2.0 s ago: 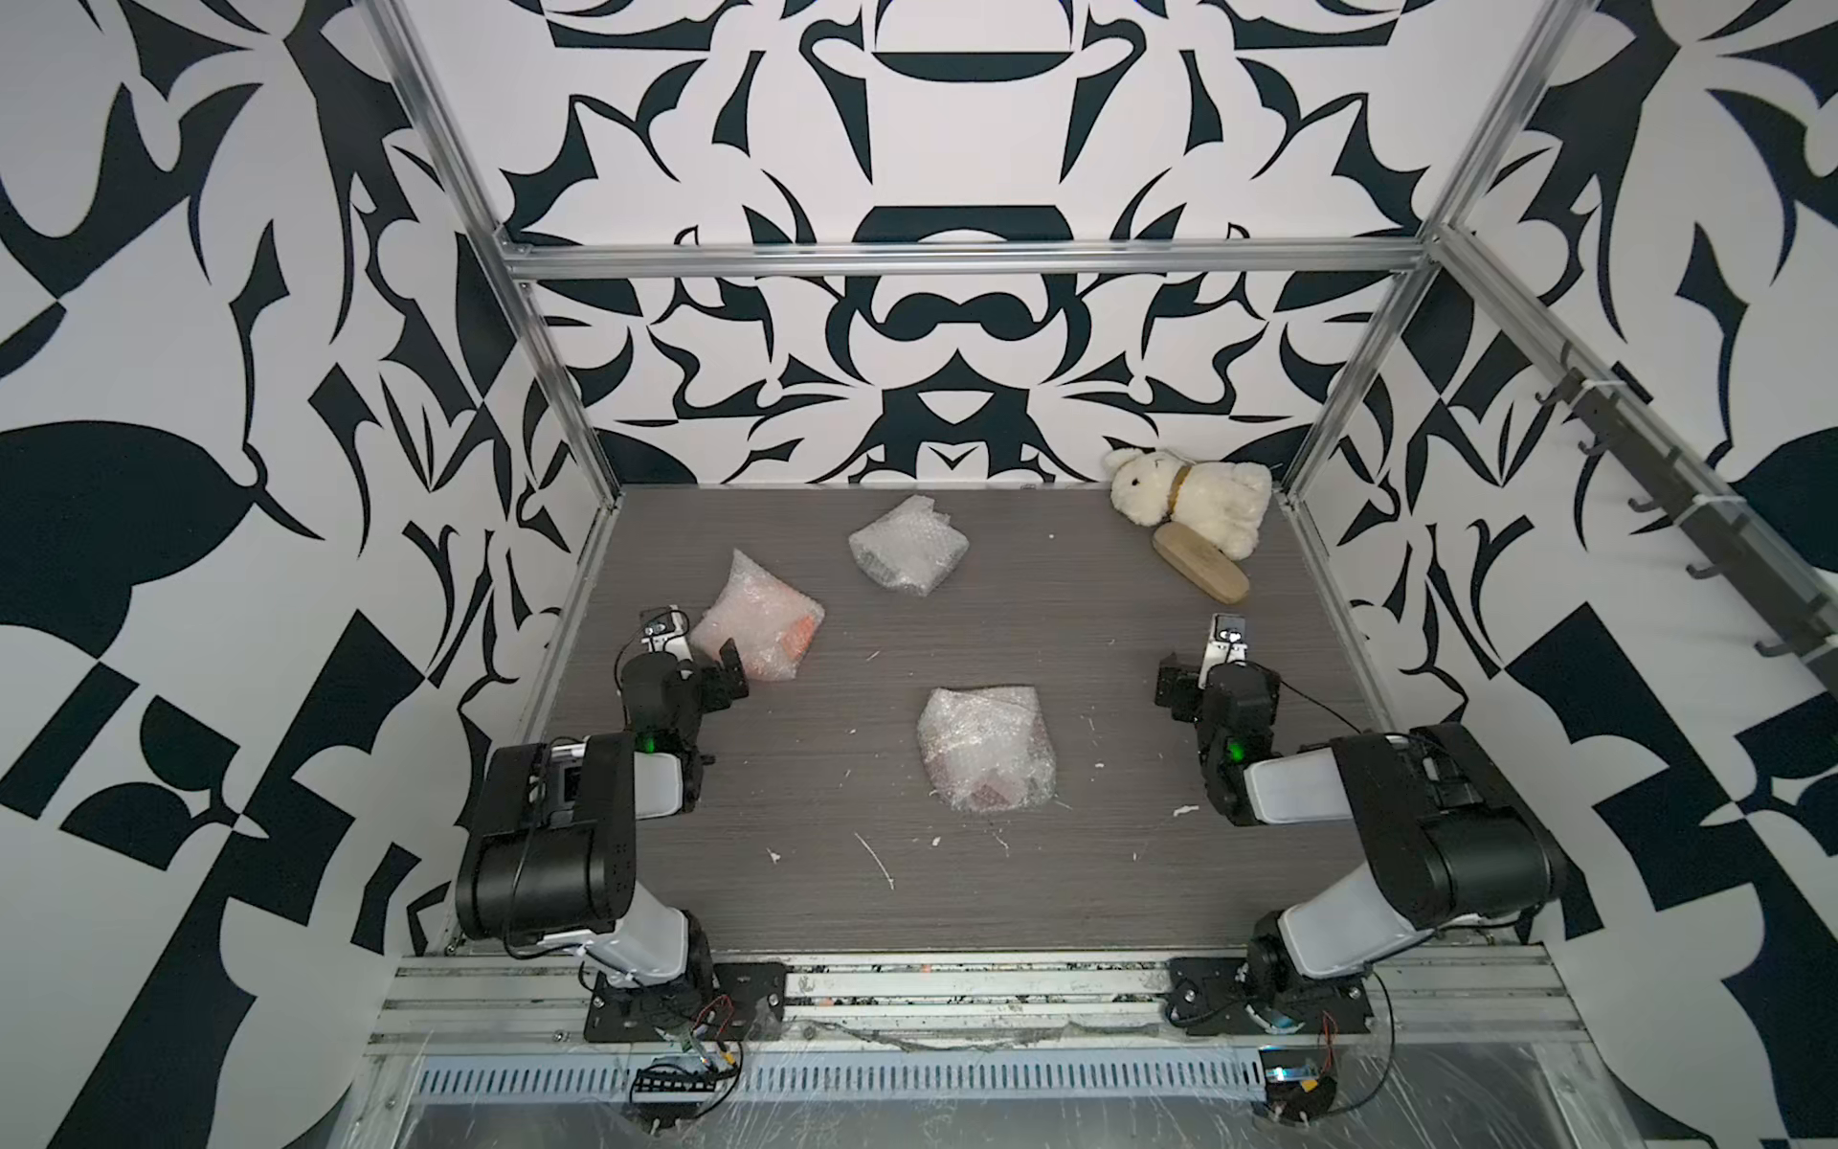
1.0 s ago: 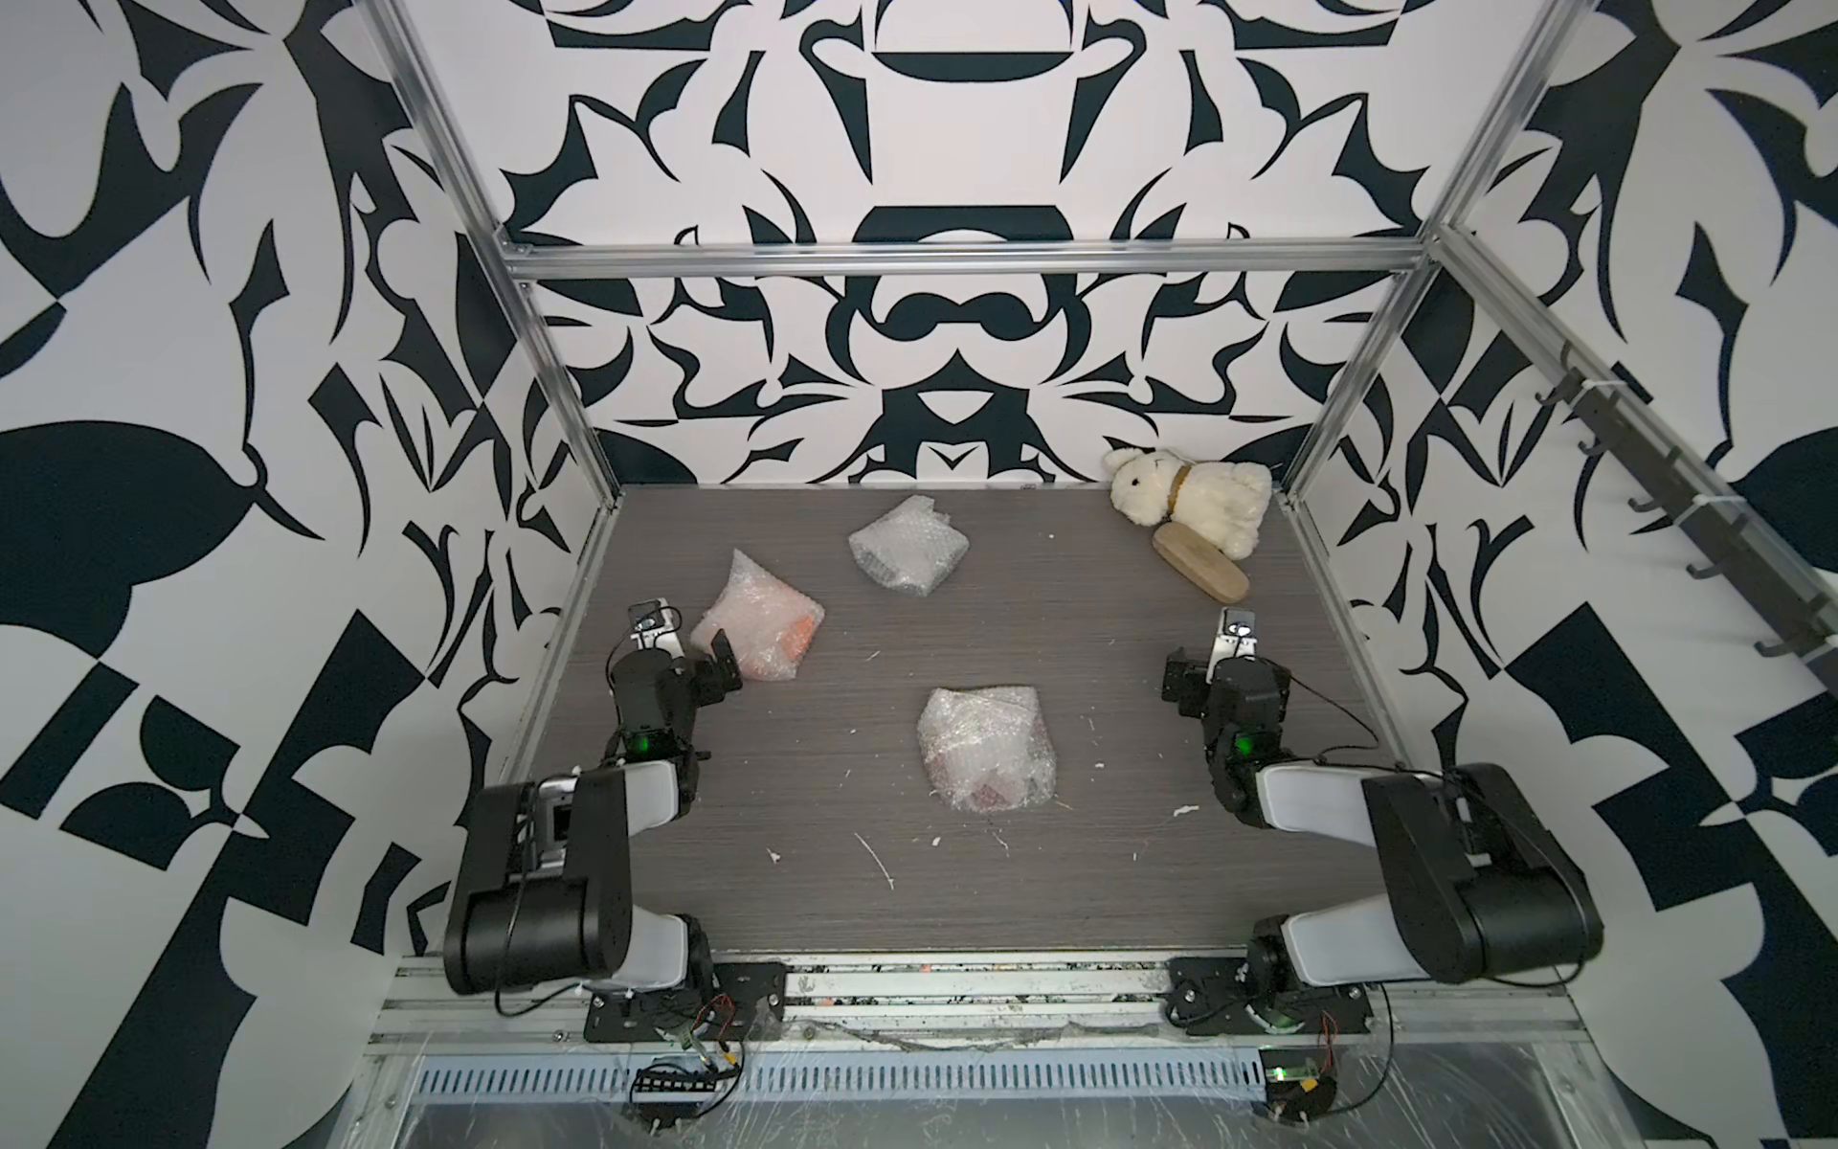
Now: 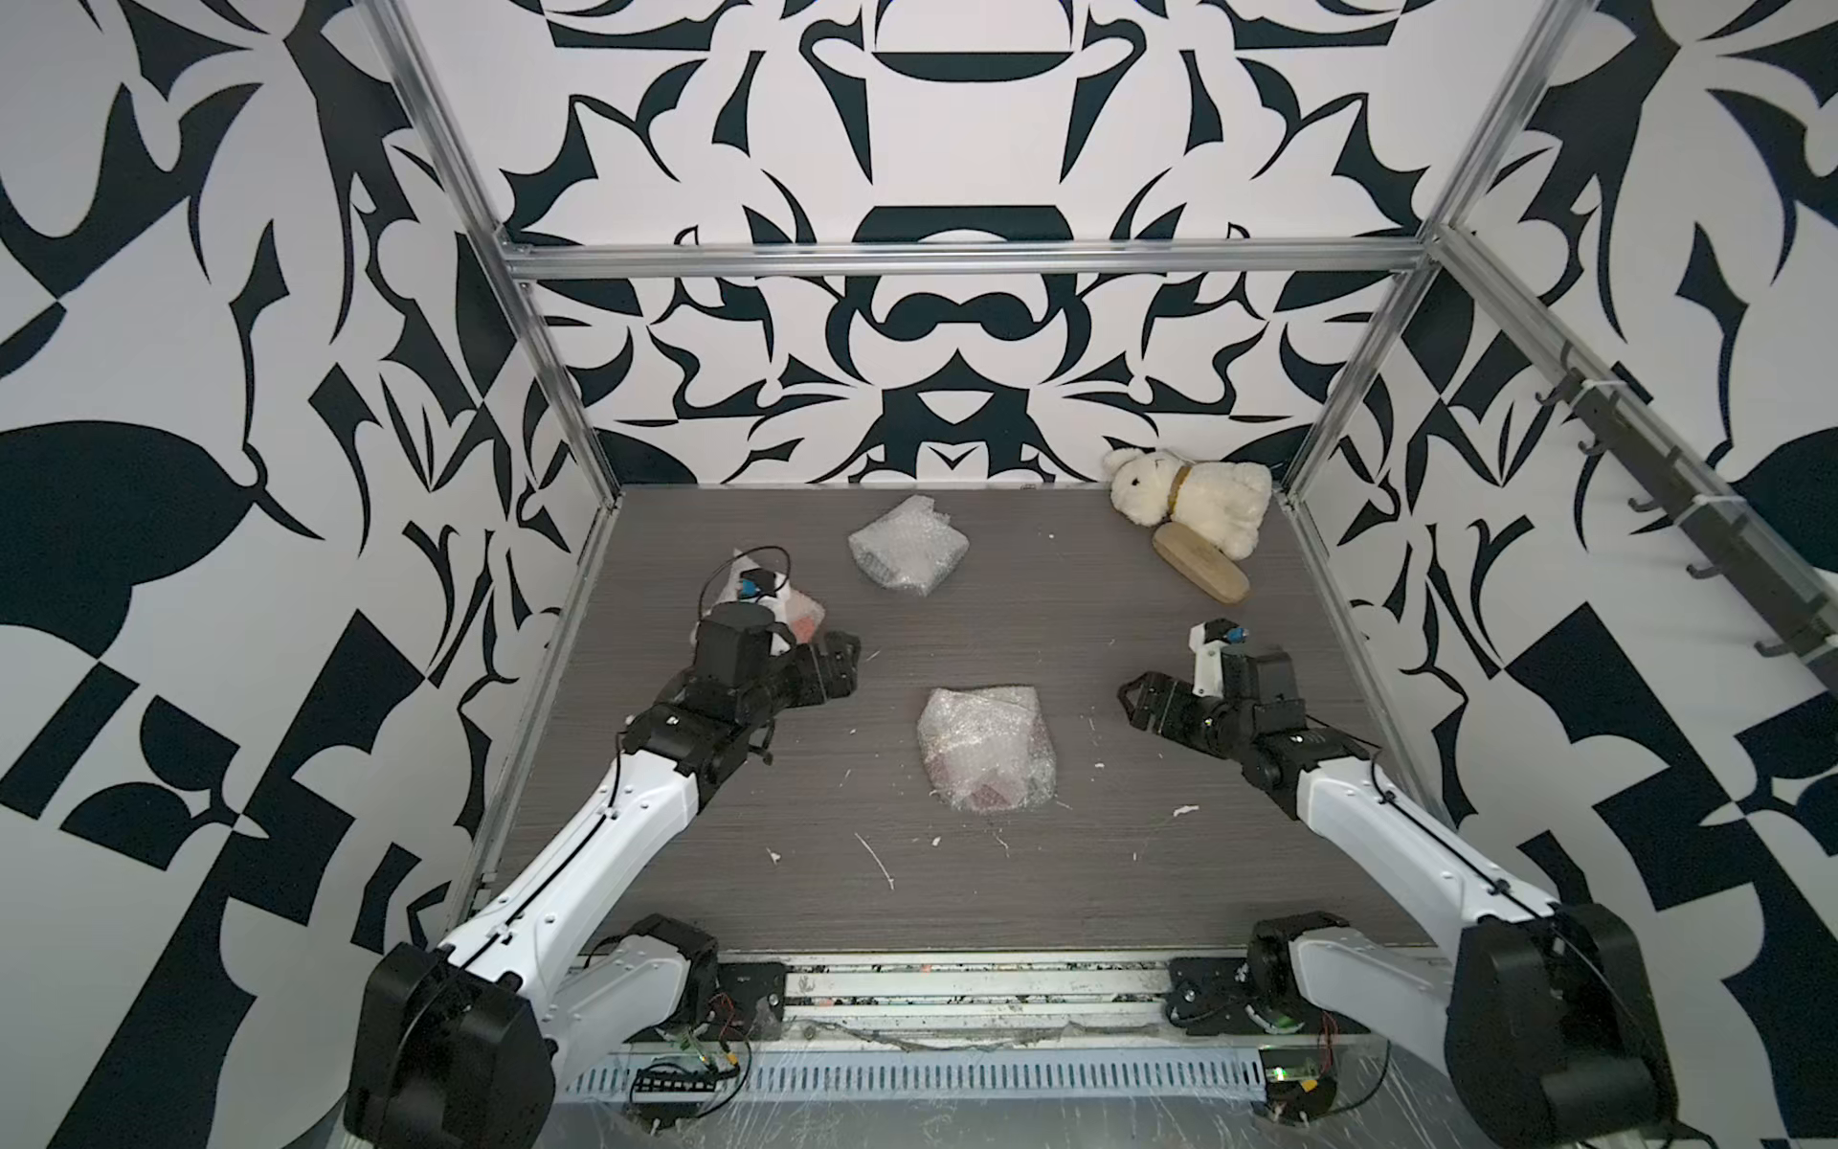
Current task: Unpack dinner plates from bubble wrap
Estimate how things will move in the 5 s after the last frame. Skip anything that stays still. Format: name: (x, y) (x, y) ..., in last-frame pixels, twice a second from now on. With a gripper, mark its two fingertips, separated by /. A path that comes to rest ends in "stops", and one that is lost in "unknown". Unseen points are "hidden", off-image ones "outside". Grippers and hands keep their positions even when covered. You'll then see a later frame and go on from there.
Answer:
robot's left gripper: (789, 654)/(858, 643) (908, 674)/(979, 691) (944, 696)/(999, 717) (973, 719)/(1018, 743) (987, 731)/(1023, 757) (979, 737)/(1003, 755) (992, 741)/(996, 745) stops
robot's right gripper: (1116, 691)/(1166, 711) (1064, 741)/(1092, 754) (1028, 756)/(1048, 765) (1014, 762)/(1031, 769) (1015, 760)/(1033, 768) (1015, 760)/(1034, 767) (1016, 759)/(1036, 767) (1023, 759)/(1044, 767) (1016, 751)/(1036, 759) stops

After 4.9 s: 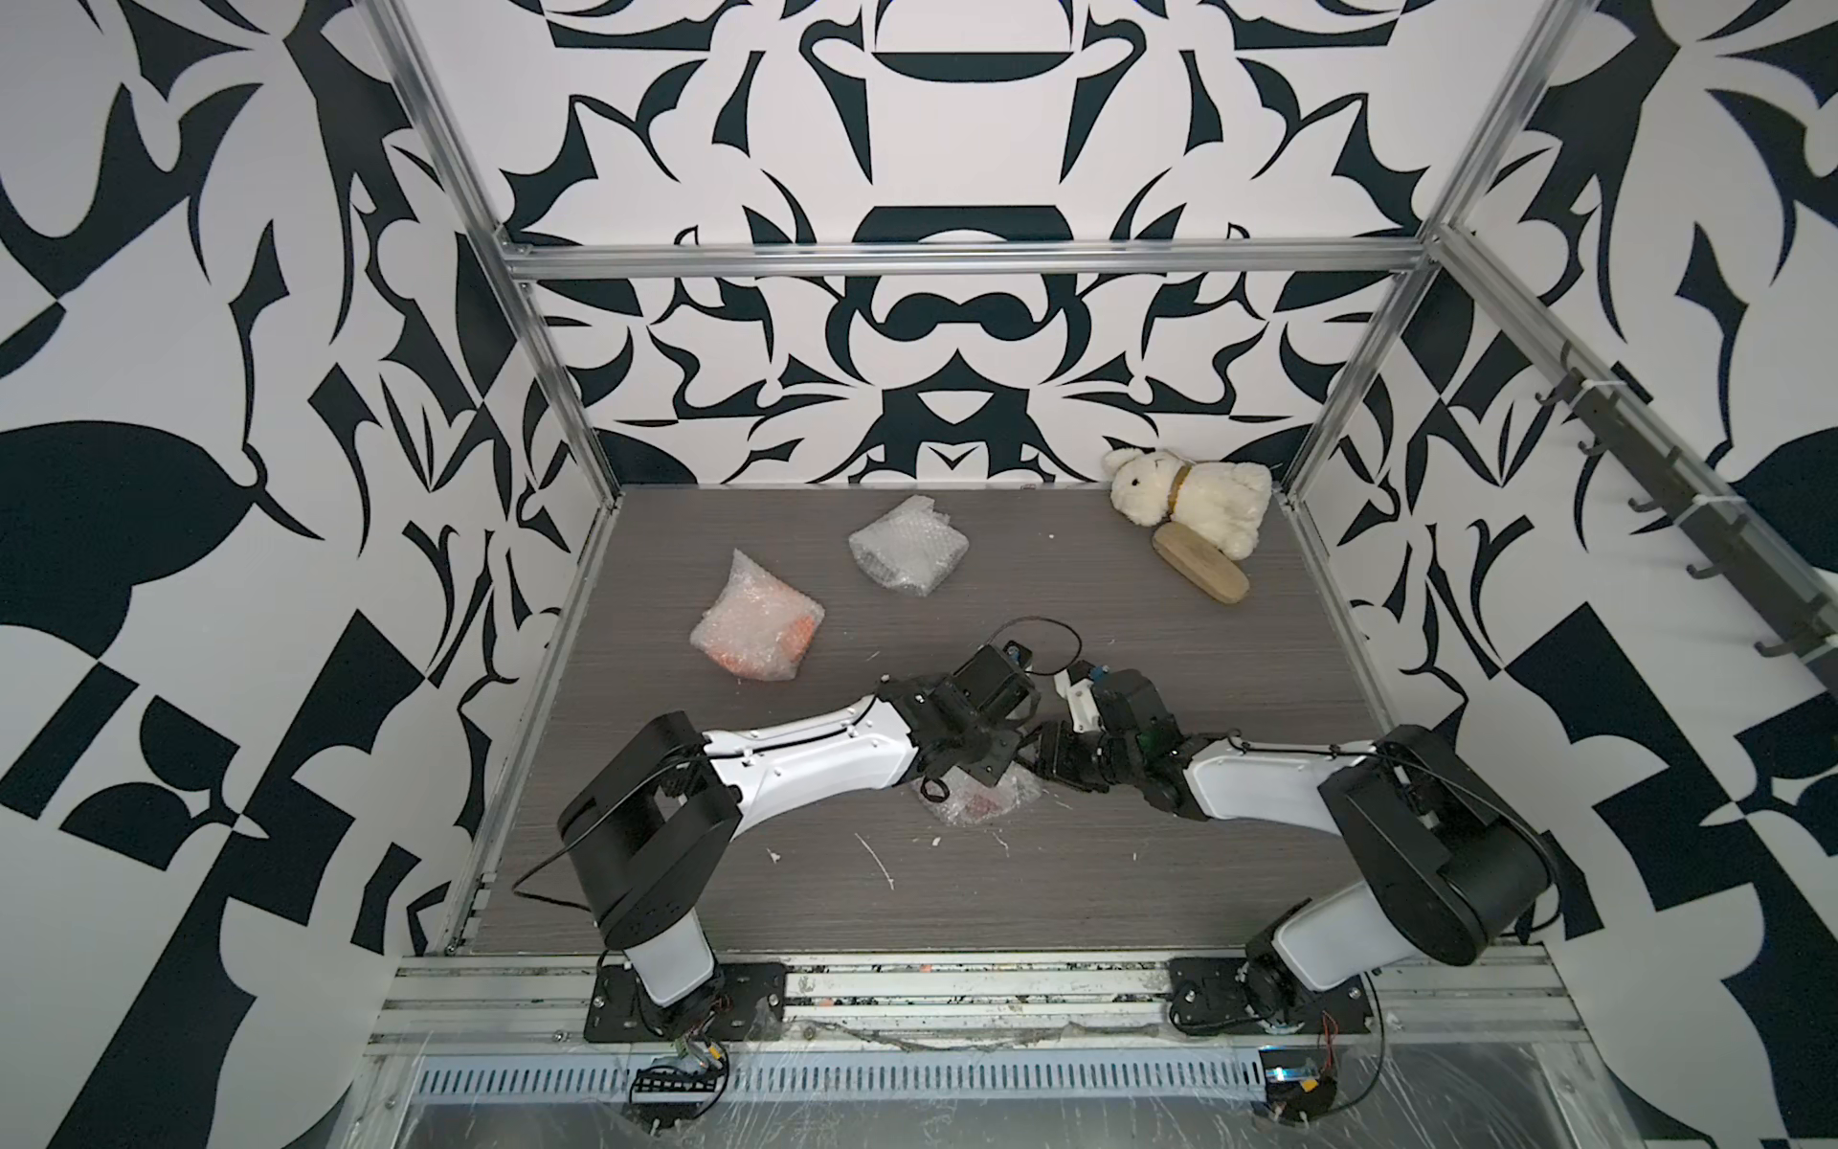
robot's left gripper: (990, 737)/(992, 738) (988, 726)/(989, 727) (985, 714)/(986, 715) (967, 716)/(969, 716) (961, 716)/(963, 717) (920, 708)/(943, 716) (935, 657)/(988, 674) (951, 666)/(976, 671) (906, 717)/(927, 723) (863, 755)/(885, 759) (864, 760)/(885, 761)
robot's right gripper: (1010, 752)/(1030, 760) (1015, 752)/(1030, 758) (1012, 750)/(1029, 756) (1015, 747)/(1036, 754) (998, 716)/(1013, 720) (980, 734)/(992, 736) stops

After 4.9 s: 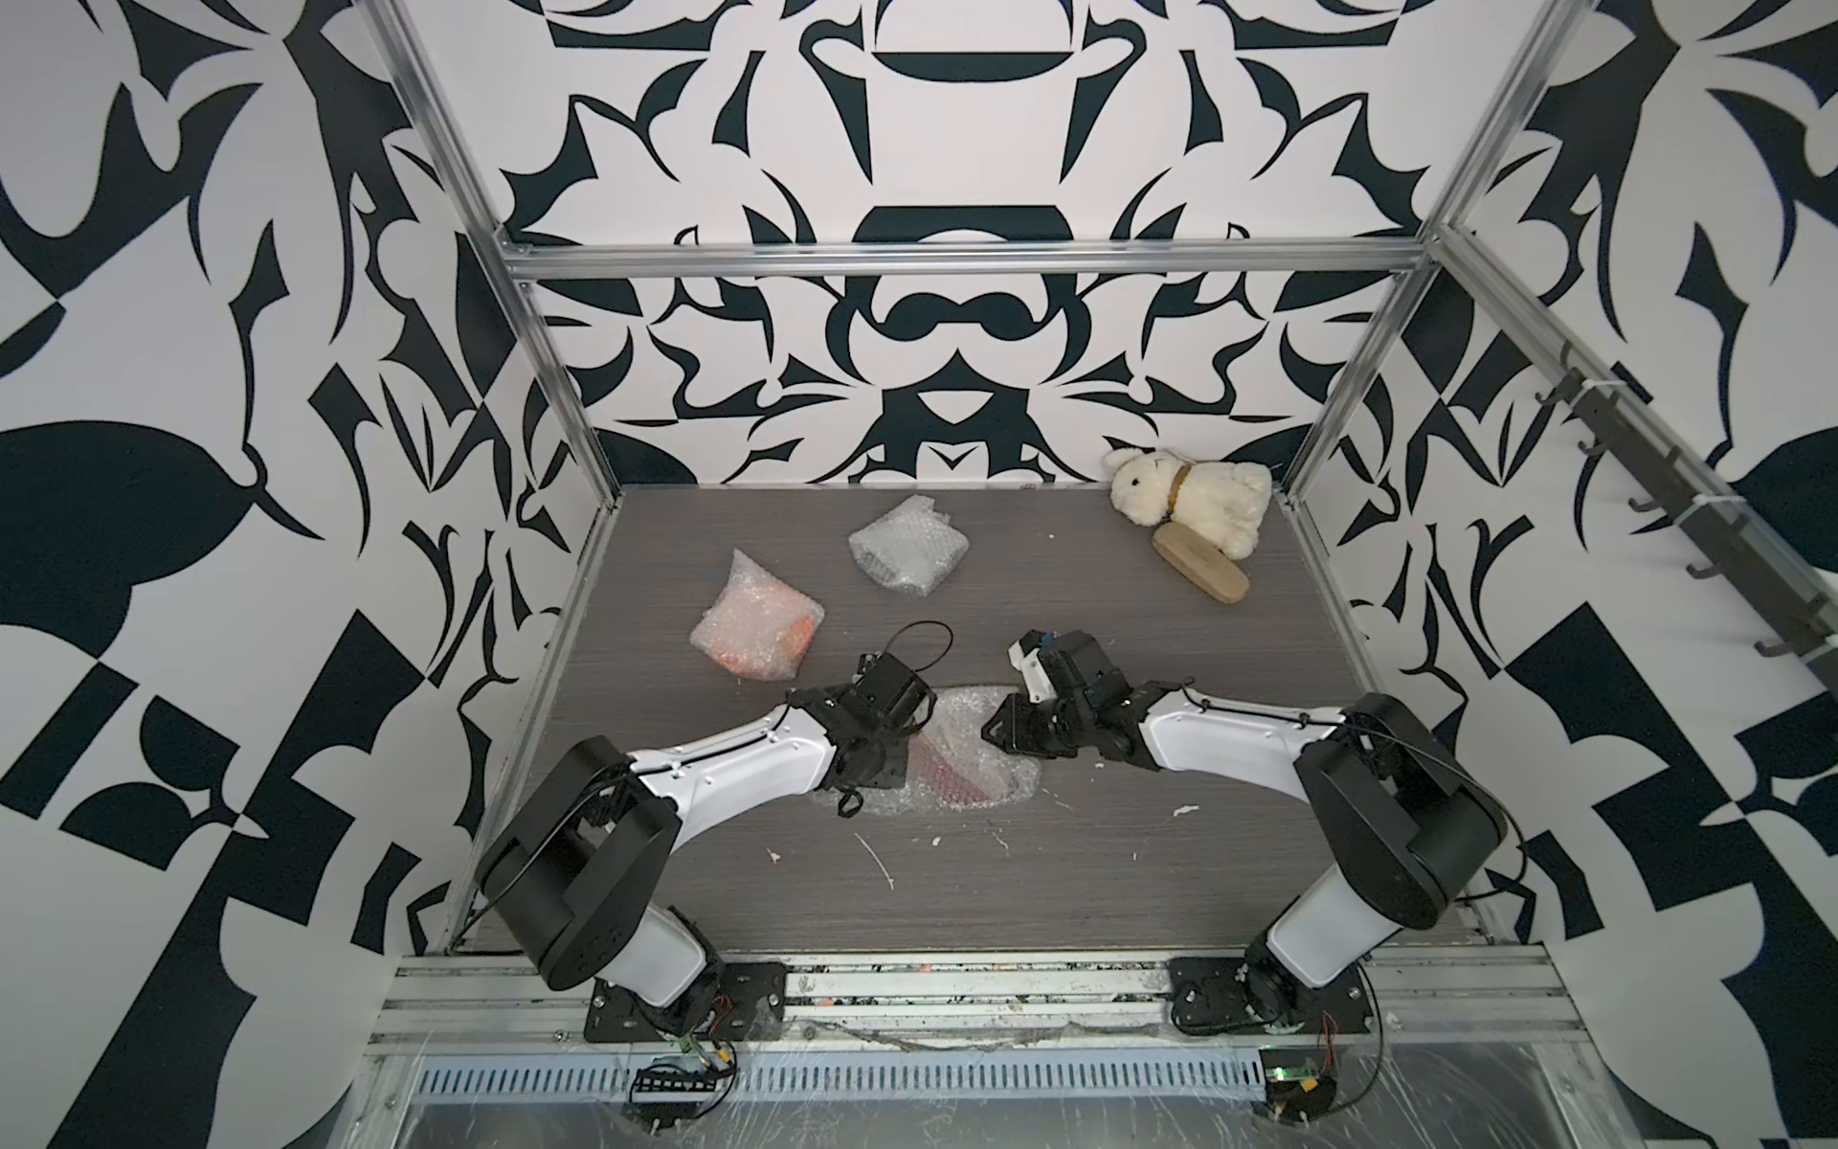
robot's left gripper: (863, 760)/(884, 762) (867, 758)/(885, 759) (867, 761)/(881, 761) (865, 763)/(878, 763) (864, 764)/(876, 764) (863, 763)/(874, 763) (861, 764)/(872, 764) (859, 765)/(870, 766) (857, 767)/(867, 767) (857, 766)/(867, 767) (869, 705)/(912, 716)
robot's right gripper: (979, 734)/(992, 736) (966, 718)/(984, 718) (936, 707)/(961, 701) (939, 718)/(955, 712) (948, 710)/(949, 710) (973, 703)/(974, 702) (1023, 705)/(1024, 705) (1063, 709)/(1064, 709) (1083, 711)/(1090, 712) (1082, 686)/(1104, 688) (1053, 711)/(1072, 711)

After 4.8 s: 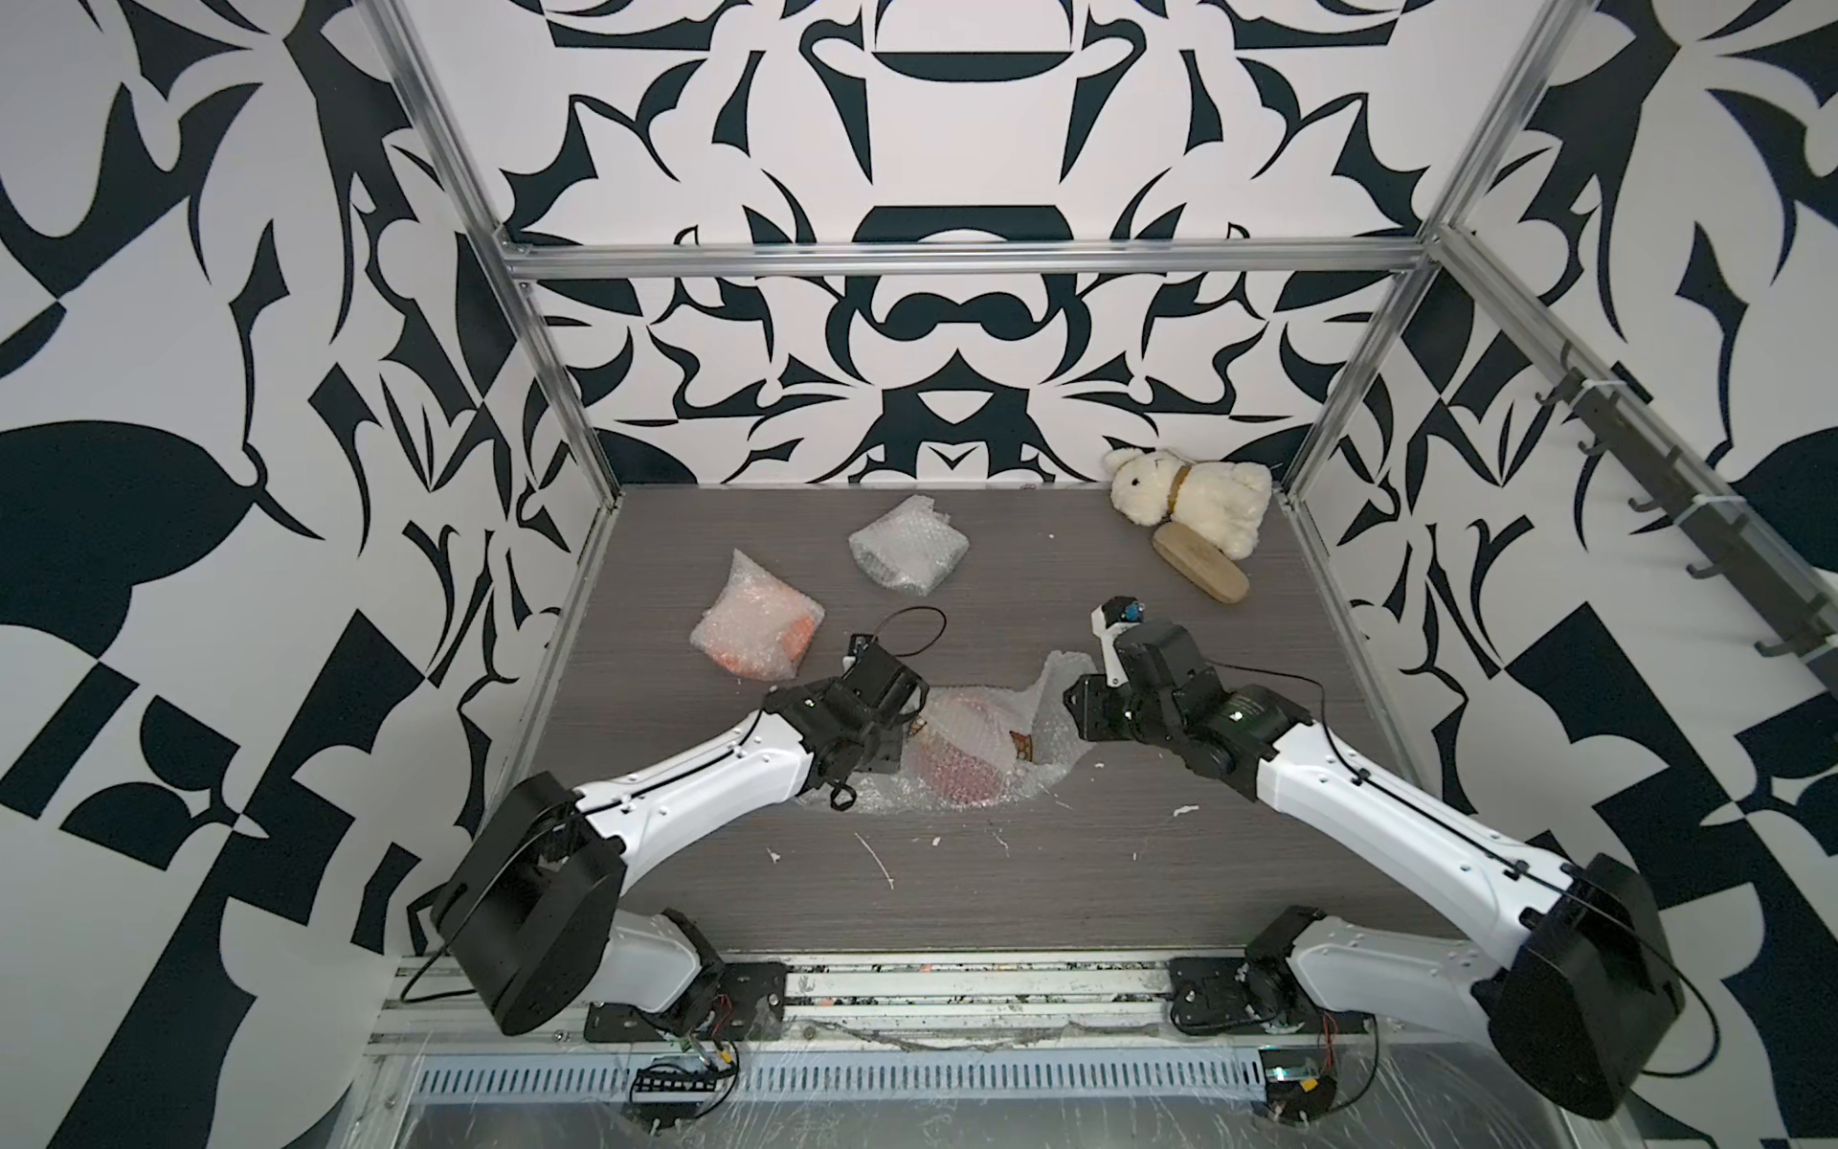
robot's left gripper: (856, 735)/(881, 737) (912, 704)/(951, 740) (976, 726)/(990, 802) (986, 716)/(994, 769) (994, 745)/(994, 747) (992, 716)/(993, 718) (979, 668)/(980, 670) (967, 650)/(968, 652) (965, 634)/(965, 636) (955, 625)/(956, 627) (954, 618)/(955, 619)
robot's right gripper: (1060, 698)/(1080, 698) (1049, 722)/(1068, 722) (1047, 723)/(1066, 723) (1047, 723)/(1066, 723) (1046, 724)/(1066, 724) (1046, 725)/(1065, 725) (1044, 726)/(1063, 727) (1041, 729)/(1059, 730) (1037, 735)/(1055, 736) (1035, 734)/(1053, 734) (1002, 707)/(1020, 706)

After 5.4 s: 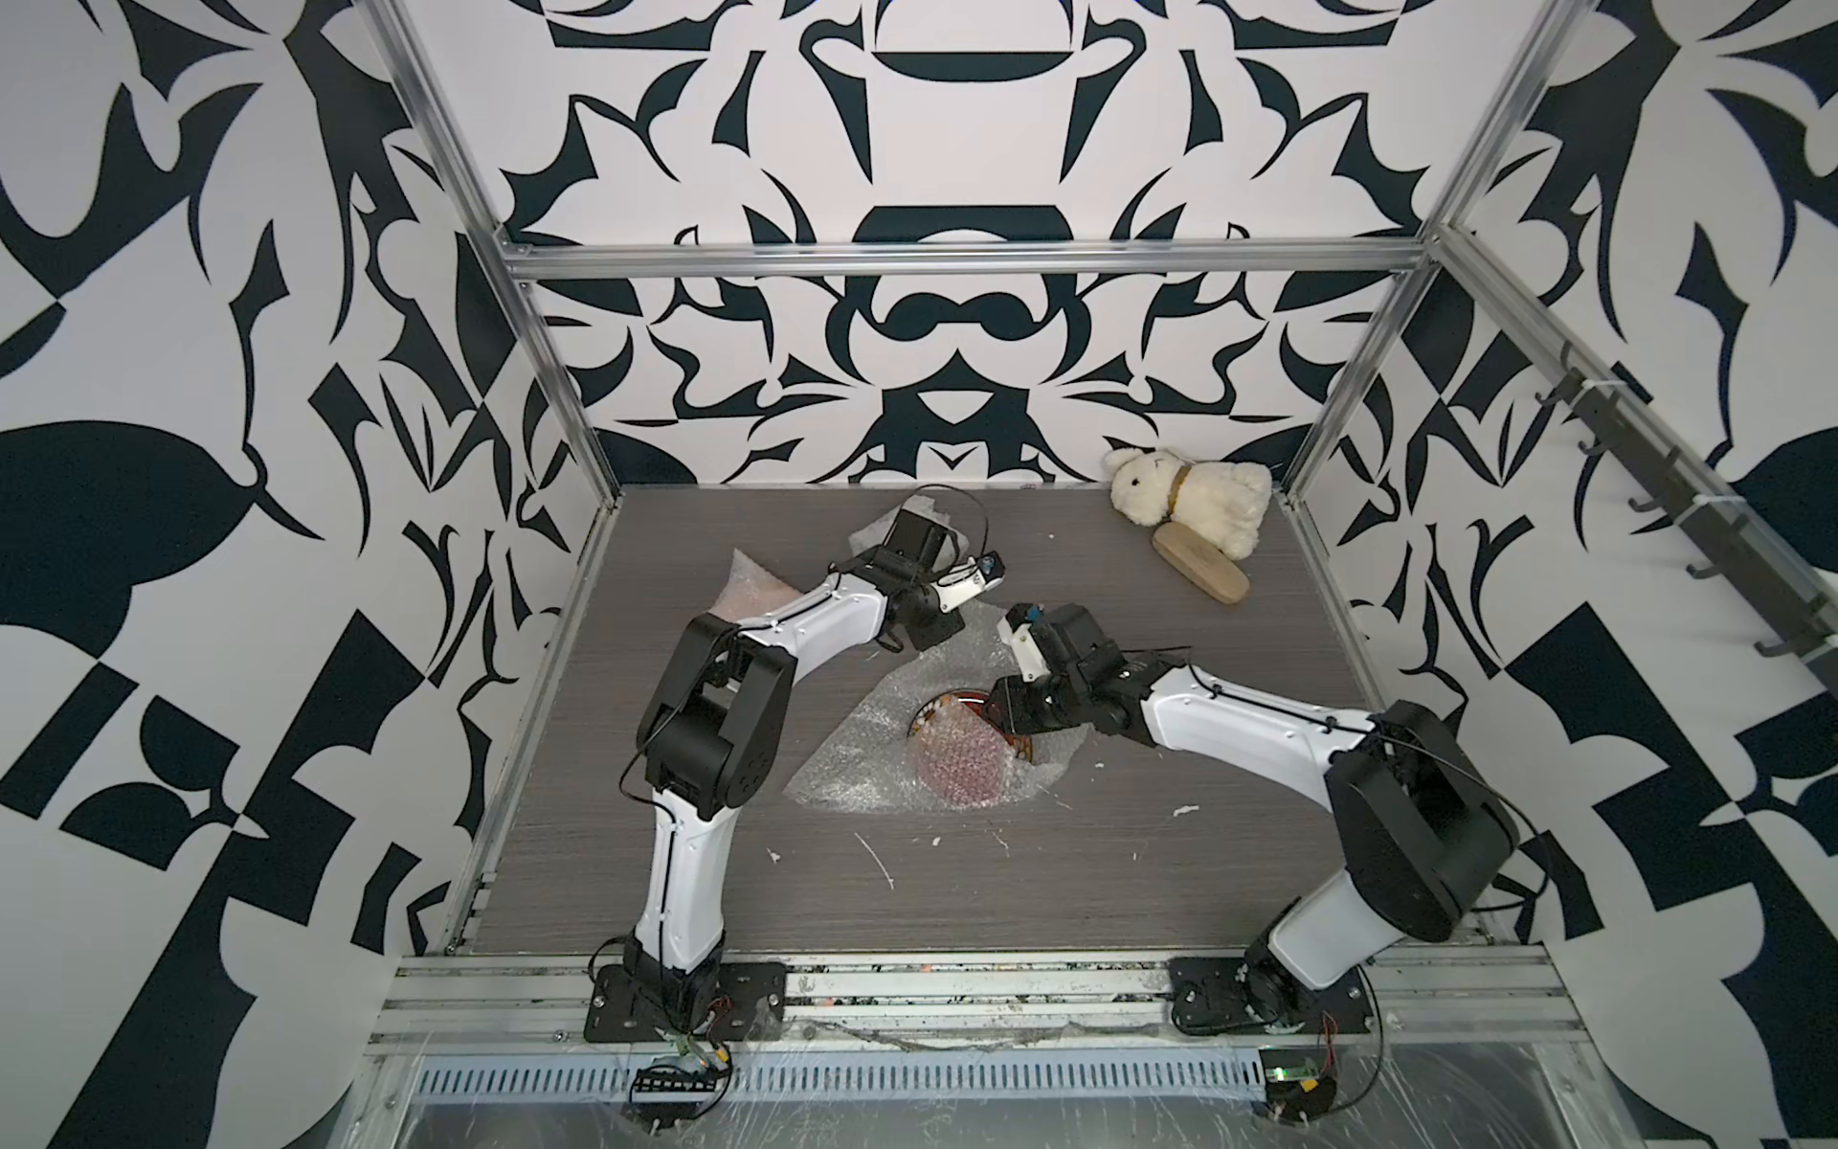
robot's left gripper: (950, 611)/(951, 612) (952, 612)/(953, 613) (951, 614)/(952, 615) (951, 613)/(952, 614) (951, 616)/(952, 617) (952, 614)/(952, 615) (949, 615)/(950, 616) (948, 615)/(949, 616) (948, 616)/(949, 617) (944, 599)/(957, 625) (933, 531)/(980, 586)
robot's right gripper: (978, 711)/(997, 709) (955, 710)/(977, 707) (959, 719)/(961, 718) (958, 715)/(959, 715) (968, 731)/(968, 731) (970, 762)/(971, 762) (978, 801)/(979, 800) (969, 838)/(969, 838) (973, 874)/(973, 873) (980, 893)/(981, 892) (982, 891)/(983, 890)

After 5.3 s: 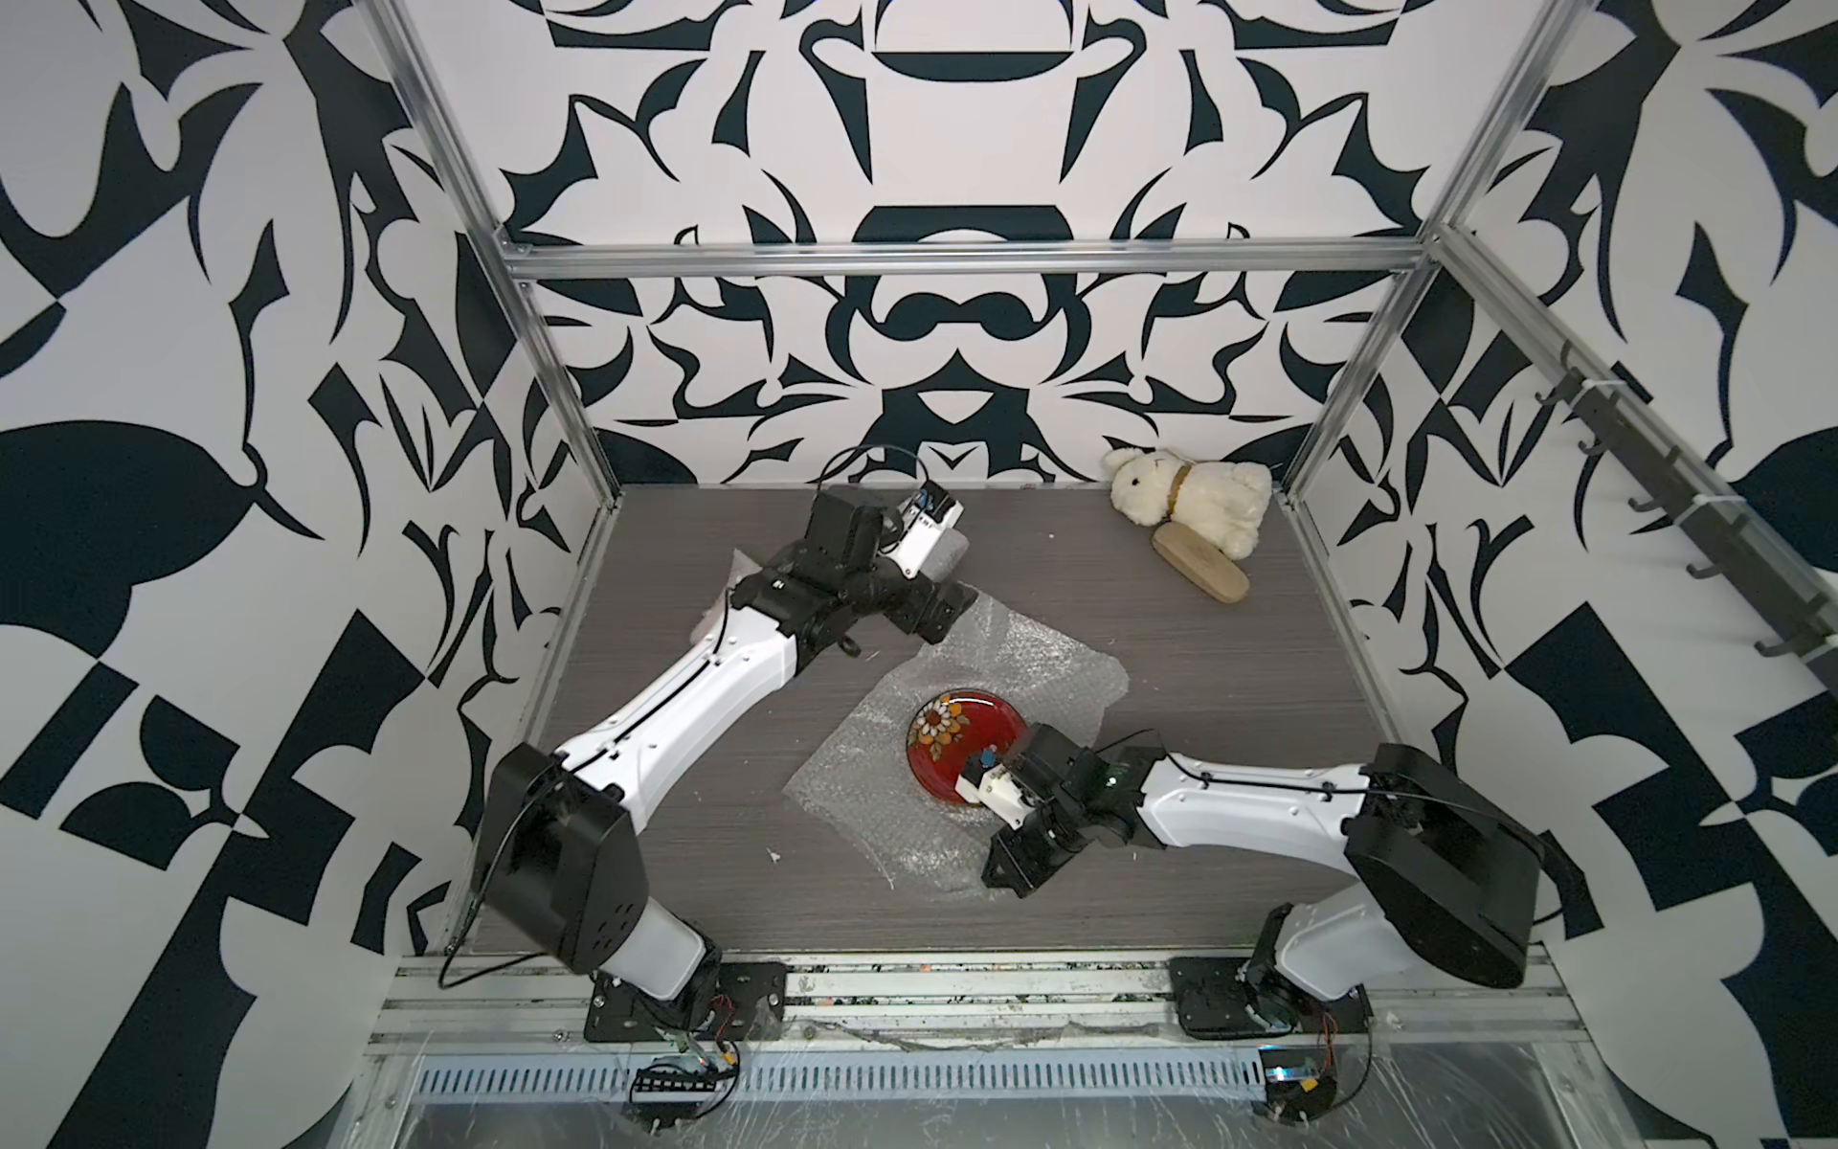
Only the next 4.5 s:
robot's left gripper: (915, 552)/(973, 598) (930, 743)/(973, 757) (927, 820)/(950, 821) (928, 843)/(952, 845) (915, 837)/(942, 841) (901, 802)/(934, 803) (898, 768)/(930, 763) (901, 752)/(919, 748) (917, 751)/(930, 748) (909, 746)/(939, 740)
robot's right gripper: (982, 885)/(984, 884) (982, 883)/(984, 882) (984, 876)/(987, 873) (985, 808)/(992, 804) (1001, 738)/(1012, 739) (1013, 733)/(1028, 737) (1014, 739)/(1029, 744) (1011, 742)/(1026, 748) (1007, 741)/(1017, 745) (1012, 735)/(1015, 737)

